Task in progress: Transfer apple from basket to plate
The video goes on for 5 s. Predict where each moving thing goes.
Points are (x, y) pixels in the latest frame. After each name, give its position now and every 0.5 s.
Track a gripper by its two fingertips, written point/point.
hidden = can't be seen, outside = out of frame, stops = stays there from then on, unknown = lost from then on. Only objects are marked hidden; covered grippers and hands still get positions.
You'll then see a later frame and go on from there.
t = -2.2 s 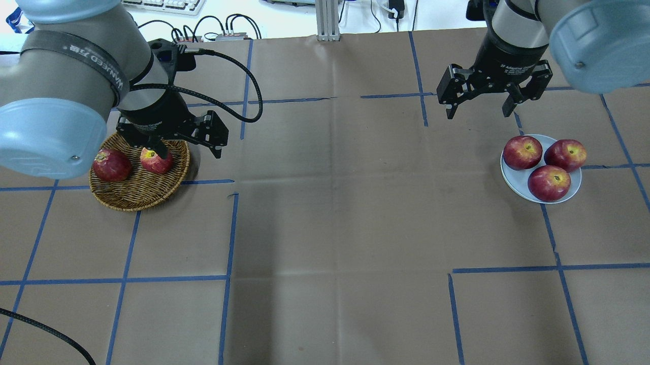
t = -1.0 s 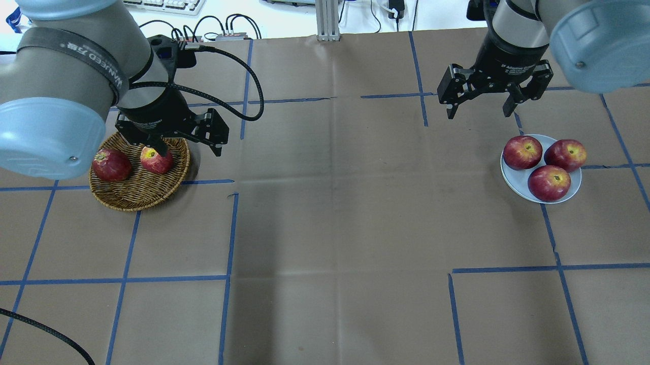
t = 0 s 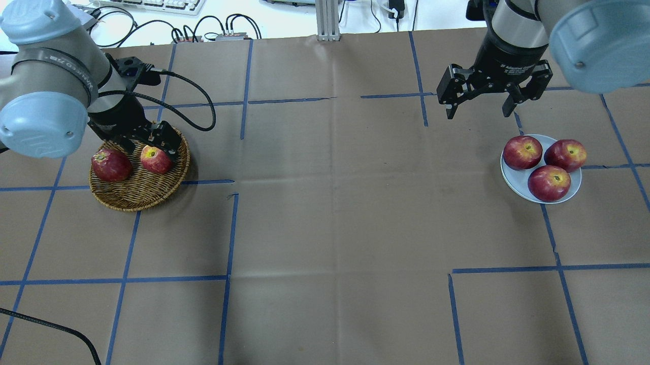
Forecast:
red-yellow apple: (156, 159) (156, 159) (156, 159) (156, 160) (156, 161) (153, 153) (185, 146) (261, 147) (299, 151) (329, 155) (330, 160)
robot's left gripper: (135, 150)/(174, 156) (138, 136)/(166, 152) (145, 140)/(168, 159) (150, 151)/(172, 169) (153, 155)/(174, 171) (153, 149)/(168, 160) (180, 142)/(199, 148) (259, 143)/(282, 146) (313, 145)/(335, 148) (319, 155)/(341, 158) (319, 160)/(342, 163)

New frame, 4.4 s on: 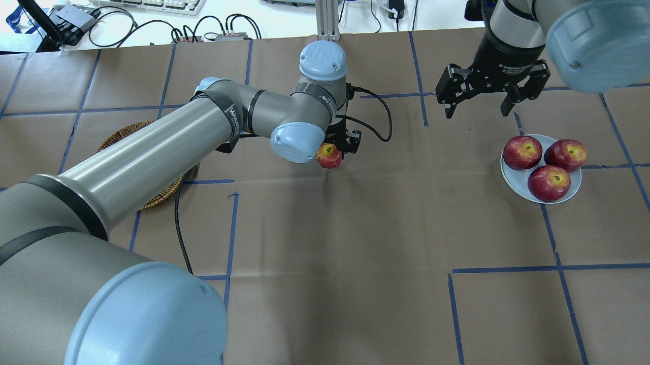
red-yellow apple: (329, 154) (330, 160) (330, 160) (330, 160) (330, 160) (330, 160) (330, 160) (330, 160) (330, 160) (354, 148) (384, 133)
robot's left gripper: (319, 153)/(340, 155) (319, 159)/(342, 162) (314, 157)/(348, 161) (294, 132)/(331, 137) (192, 110)/(236, 115) (141, 109)/(190, 113) (149, 125)/(197, 129) (164, 128)/(211, 135) stops
robot's right gripper: (450, 115)/(501, 113) (450, 115)/(501, 113) (450, 115)/(501, 113) (449, 114)/(500, 113) (443, 109)/(494, 108) (366, 113)/(411, 113) (320, 135)/(359, 135) (308, 152)/(343, 151) (310, 159)/(344, 158) (318, 164)/(342, 163) (326, 147)/(347, 147)

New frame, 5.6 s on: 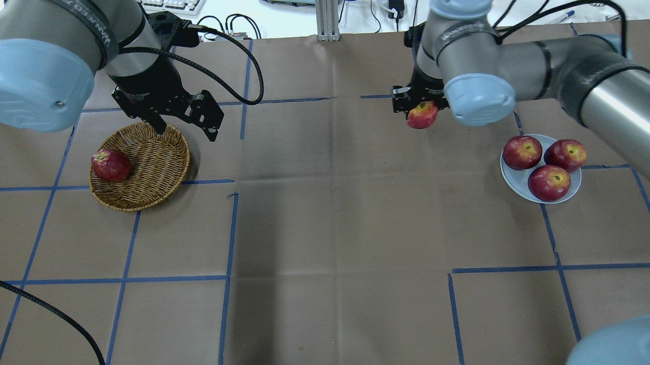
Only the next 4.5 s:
red-yellow apple: (421, 114) (520, 129) (562, 142) (565, 149) (563, 150) stops
robot's right gripper: (407, 117)/(429, 116) (508, 134)/(530, 129) (549, 150)/(569, 144) (546, 158)/(565, 153) (544, 156)/(577, 146) (545, 128)/(583, 117) (507, 109)/(552, 101) (467, 117)/(519, 113) (454, 122)/(507, 120) (456, 123)/(509, 120)

